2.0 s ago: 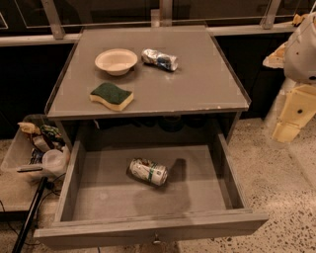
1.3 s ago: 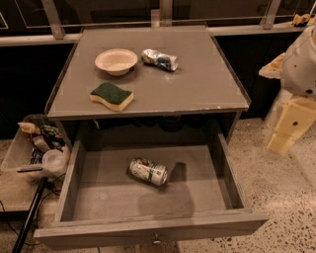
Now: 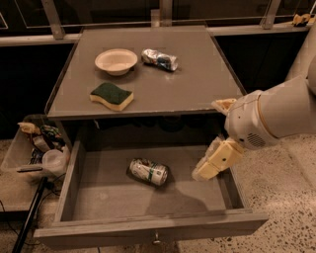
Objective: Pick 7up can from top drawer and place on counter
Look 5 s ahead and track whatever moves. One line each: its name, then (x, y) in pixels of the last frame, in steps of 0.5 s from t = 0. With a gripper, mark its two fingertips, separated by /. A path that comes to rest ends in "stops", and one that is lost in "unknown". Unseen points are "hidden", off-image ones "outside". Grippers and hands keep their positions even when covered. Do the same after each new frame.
robot gripper with yellow fingers: (195, 177)/(212, 104) (189, 182)/(205, 110) (183, 187)/(198, 117) (171, 196)/(188, 130) (160, 199)/(178, 136) (155, 196)/(174, 138) (155, 191)/(177, 139) (150, 196)/(173, 146) (144, 202)/(167, 152) (140, 202)/(164, 152) (141, 204)/(165, 155)

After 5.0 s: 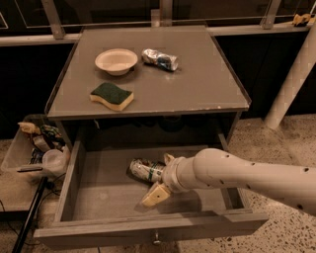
white and green 7up can: (149, 171) (147, 172) (144, 173) (143, 173) (144, 173) (146, 170) (153, 161) (163, 143) (173, 119) (182, 86) (179, 78)
robot gripper with yellow fingers: (141, 204)/(165, 155) (141, 200)/(162, 158) (143, 190)/(155, 166) (144, 188)/(155, 166) (145, 186)/(155, 166) (147, 184)/(157, 162) (155, 176)/(164, 154) (166, 159)/(175, 135) (177, 136)/(186, 109) (187, 103)/(196, 76) (184, 96)/(194, 68)

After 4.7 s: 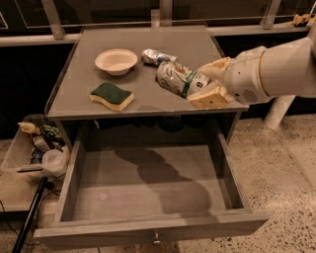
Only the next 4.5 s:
white and green 7up can: (183, 81) (178, 77) (175, 70) (173, 62) (176, 60) (184, 63) (191, 70) (195, 79) (194, 82) (193, 83)
robot gripper with yellow fingers: (188, 98)/(197, 71) (183, 94)/(192, 67) (180, 86)/(189, 60) (177, 76)/(186, 53) (180, 72)/(188, 51) (188, 74)/(196, 55) (195, 81)/(203, 62) (200, 88)/(207, 70) (200, 91)/(207, 72) (200, 93)/(206, 73)

